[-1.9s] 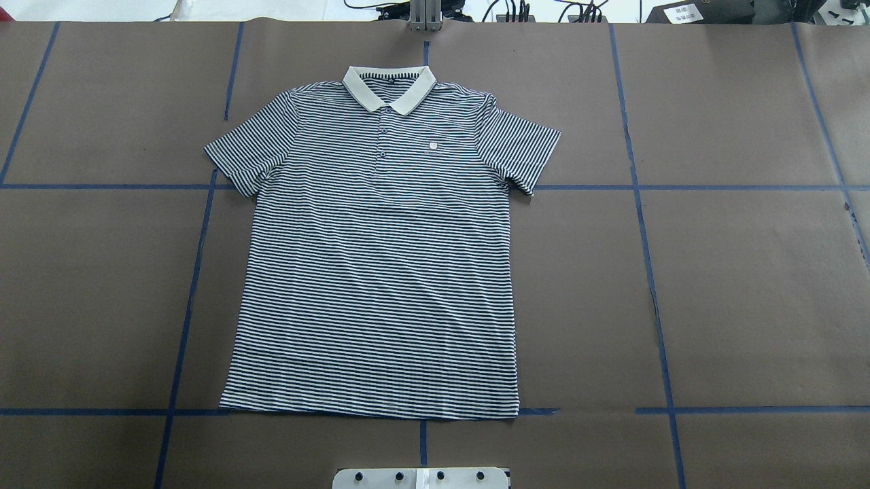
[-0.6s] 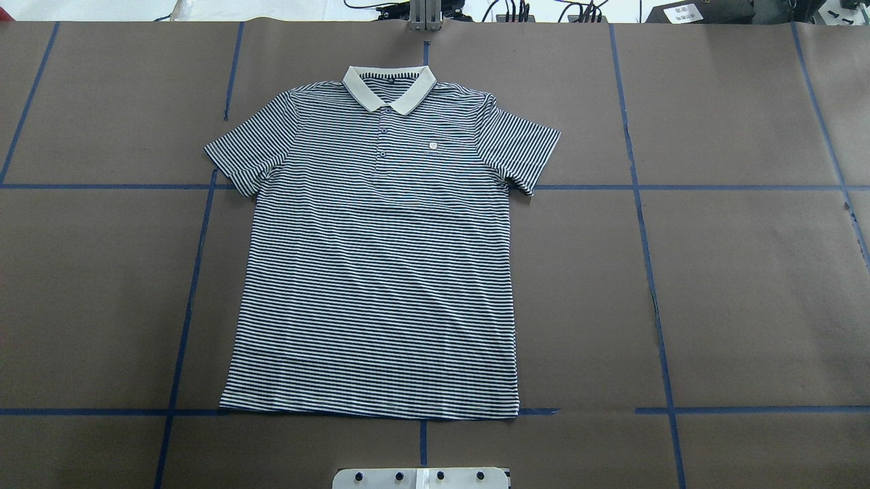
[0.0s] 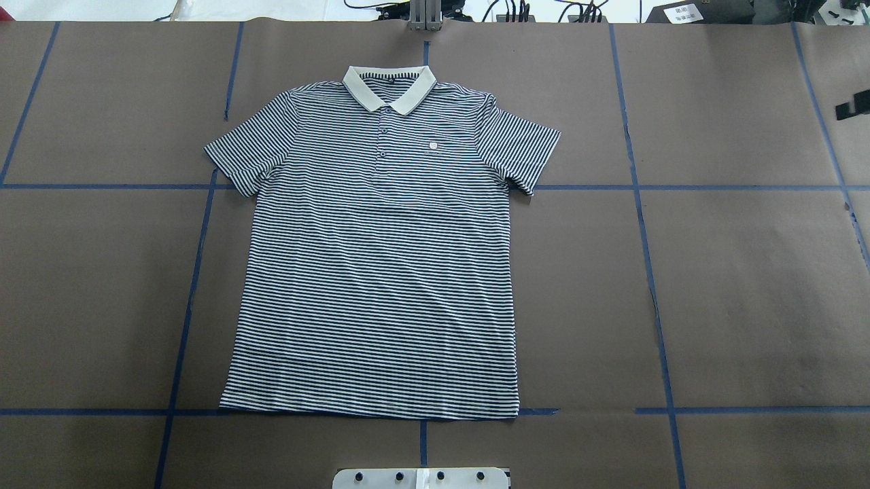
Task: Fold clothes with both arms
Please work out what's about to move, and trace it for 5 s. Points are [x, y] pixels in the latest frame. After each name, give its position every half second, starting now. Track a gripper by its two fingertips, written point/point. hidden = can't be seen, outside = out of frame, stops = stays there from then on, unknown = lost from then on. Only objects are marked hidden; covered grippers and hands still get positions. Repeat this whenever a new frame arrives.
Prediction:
robot's right gripper: [834, 114]/outside [634, 94]/[682, 98] [550, 109]/[592, 116] [537, 125]/[571, 131] [539, 131]/[568, 136] [533, 133]/[561, 137] [534, 134]/[556, 137] [537, 131]/[537, 131] [511, 118]/[511, 118] [450, 121]/[450, 121] [427, 126]/[428, 126]

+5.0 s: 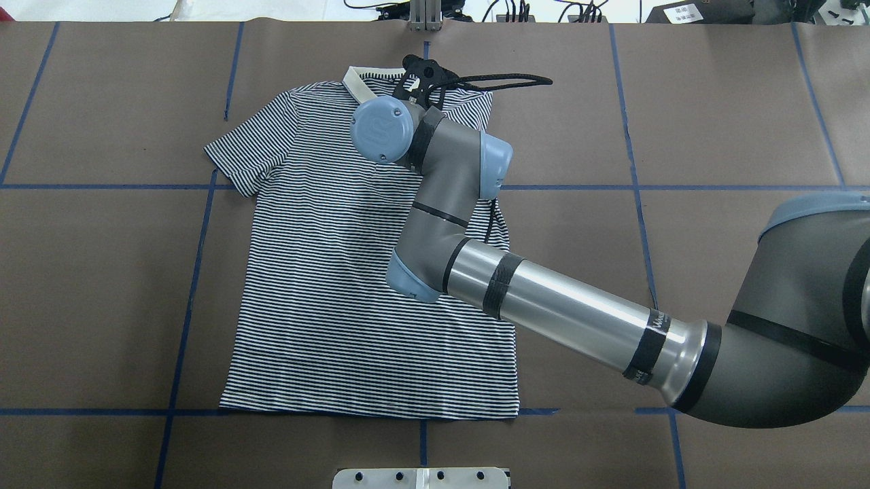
robot's left gripper: outside outside outside outside [43, 59]/[86, 72] [155, 105]/[186, 105] [187, 132]/[211, 130] [202, 138]/[224, 138] [203, 138]/[225, 140] [205, 137]/[223, 140] [210, 143]/[211, 143]
robot's right gripper: [427, 126]/[428, 126] [413, 119]/[434, 126] [401, 100]/[448, 109] [448, 92]/[497, 91] [584, 71]/[632, 62] [717, 79]/[759, 65] [743, 82]/[785, 68] [746, 86]/[787, 71] stops

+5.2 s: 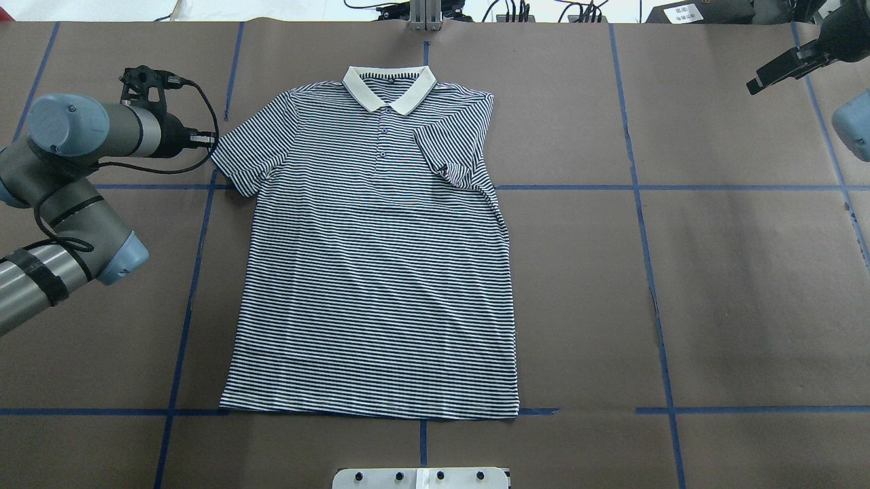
robot's left gripper: [213, 141]/[213, 141] [229, 130]/[229, 130] [300, 120]/[301, 120] [343, 125]/[345, 125] [336, 126]/[358, 127] [293, 147]/[341, 152] [270, 212]/[319, 218] [236, 311]/[284, 315] [231, 386]/[262, 384] [216, 397]/[246, 395] [218, 398]/[241, 396]
robot's right gripper: [749, 90]/[790, 76] [750, 93]/[791, 78] [751, 93]/[792, 79] [751, 94]/[792, 81] [735, 90]/[778, 80] [630, 122]/[677, 127] [526, 257]/[578, 268] [511, 371]/[555, 383] [512, 387]/[557, 399] stops

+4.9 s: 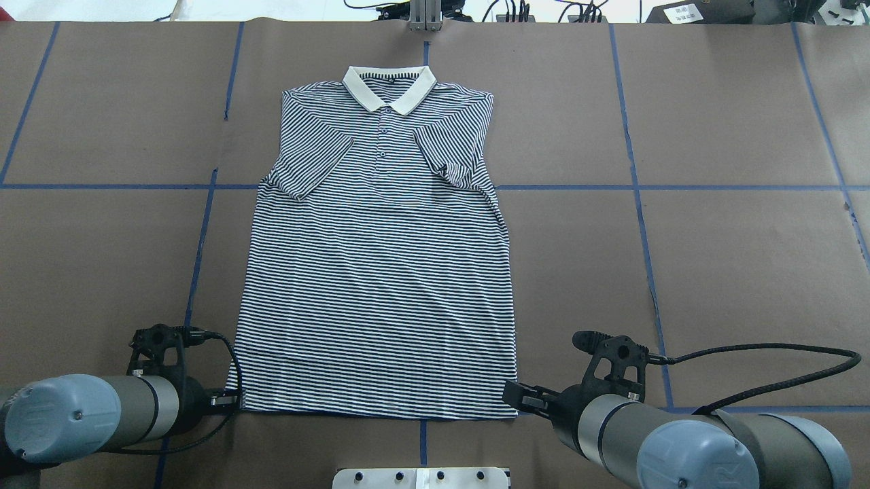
striped polo shirt: [378, 254] [378, 254] [378, 254] [378, 254] [378, 254] [378, 254] [378, 254] [378, 254] [378, 254] [378, 258] [380, 288]
robot's left gripper: [217, 398]/[242, 396] [220, 399]/[240, 397] [221, 399]/[239, 398] [223, 399]/[237, 399] [230, 399]/[231, 398] [233, 399]/[233, 399] [233, 399]/[234, 399] [233, 399]/[234, 399] [233, 399]/[234, 399] [235, 399]/[236, 399] [224, 416]/[225, 416]
robot's right gripper: [511, 388]/[557, 400] [512, 388]/[558, 400] [513, 388]/[560, 400] [514, 388]/[560, 400] [509, 396]/[553, 407] [505, 415]/[536, 423] [503, 412]/[531, 420] [503, 407]/[529, 414] [501, 406]/[517, 411] [510, 397]/[511, 397] [529, 400]/[530, 400]

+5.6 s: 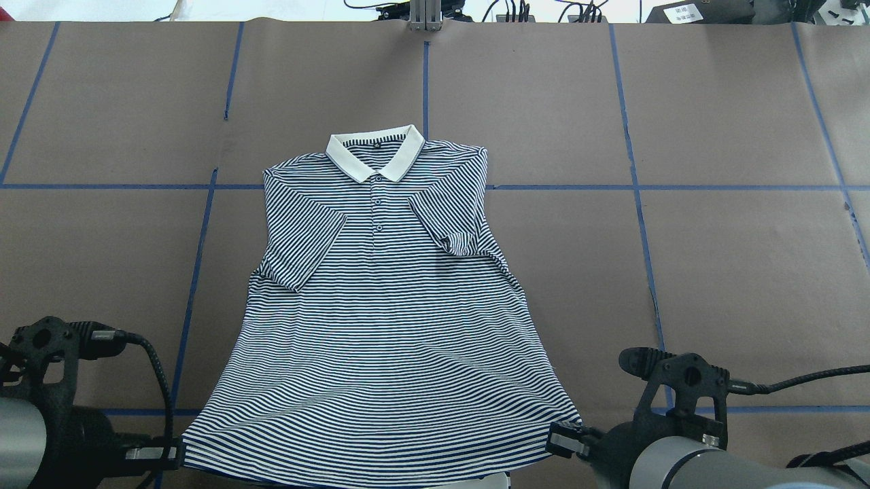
striped polo shirt: [382, 323] [384, 277] [383, 241] [383, 234] stops
robot's left gripper: [181, 450]/[182, 450] [218, 332]/[219, 332] [229, 235]/[230, 235] [239, 178]/[240, 178] [252, 169]/[252, 169] [253, 172]/[254, 172] [252, 171]/[253, 171] [242, 170]/[260, 173] [198, 194]/[246, 206] [199, 263]/[227, 264] [239, 305]/[260, 303]
robot's right gripper: [572, 431]/[573, 432] [548, 330]/[549, 330] [530, 233]/[531, 233] [509, 180]/[510, 181] [496, 168]/[497, 168] [503, 166]/[504, 166] [505, 162]/[505, 162] [494, 157]/[511, 162] [518, 147]/[567, 153] [557, 151]/[607, 155] [559, 151]/[609, 155]

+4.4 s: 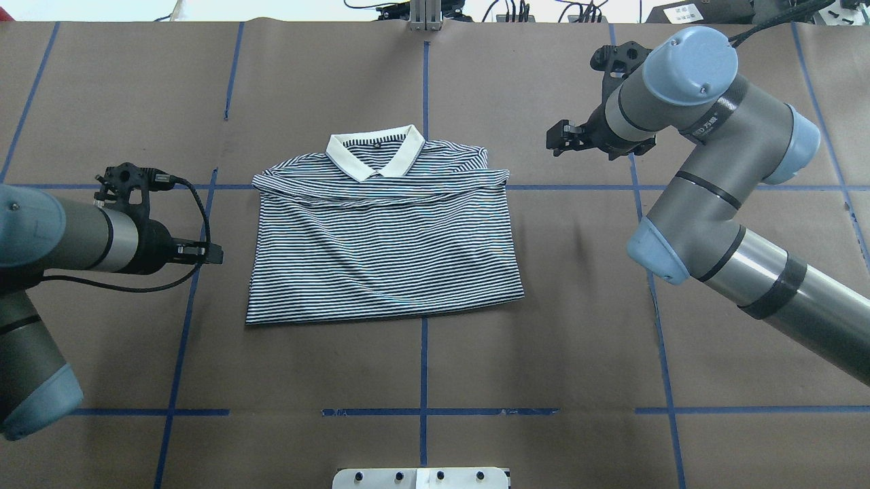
striped polo shirt: [383, 232] [383, 232] [383, 232] [383, 232] [383, 232] [383, 232] [383, 232] [383, 232] [379, 228] [354, 206] [314, 175]
robot's left gripper: [192, 255]/[224, 257] [236, 302]/[256, 300] [250, 317]/[270, 315] [245, 318]/[265, 316] [244, 318]/[264, 316] [247, 318]/[263, 316] [247, 317]/[263, 316] [253, 317]/[255, 317] [234, 293]/[234, 293] [205, 176]/[206, 176] [191, 82]/[191, 82]

